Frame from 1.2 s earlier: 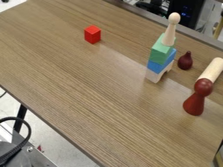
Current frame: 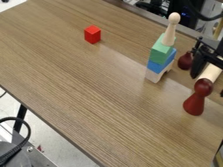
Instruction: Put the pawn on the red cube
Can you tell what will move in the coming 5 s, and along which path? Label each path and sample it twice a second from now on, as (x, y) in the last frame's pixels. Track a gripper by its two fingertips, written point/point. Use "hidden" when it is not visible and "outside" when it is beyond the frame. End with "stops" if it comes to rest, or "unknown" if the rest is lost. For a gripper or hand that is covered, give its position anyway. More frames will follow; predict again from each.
dark red wooden pawn: (198, 98) (197, 97) (196, 97) (202, 70) (211, 25) hidden (130, 0) (120, 10) (107, 15) (99, 17) (96, 18)
black robot gripper: (193, 78)/(222, 96) (191, 83)/(217, 98) (190, 88)/(211, 100) outside outside outside outside (108, 10)/(126, 13) (100, 12)/(117, 14) (91, 15)/(108, 17) (87, 16)/(105, 17)

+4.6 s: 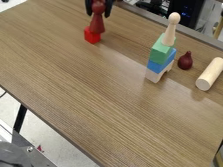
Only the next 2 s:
dark red wooden pawn: (98, 18) (95, 18) (95, 18) (93, 17) (92, 18)
black robot gripper: (89, 16)/(107, 17) (87, 16)/(104, 17) (86, 16)/(103, 17) (85, 16)/(102, 17) (80, 19)/(102, 21)

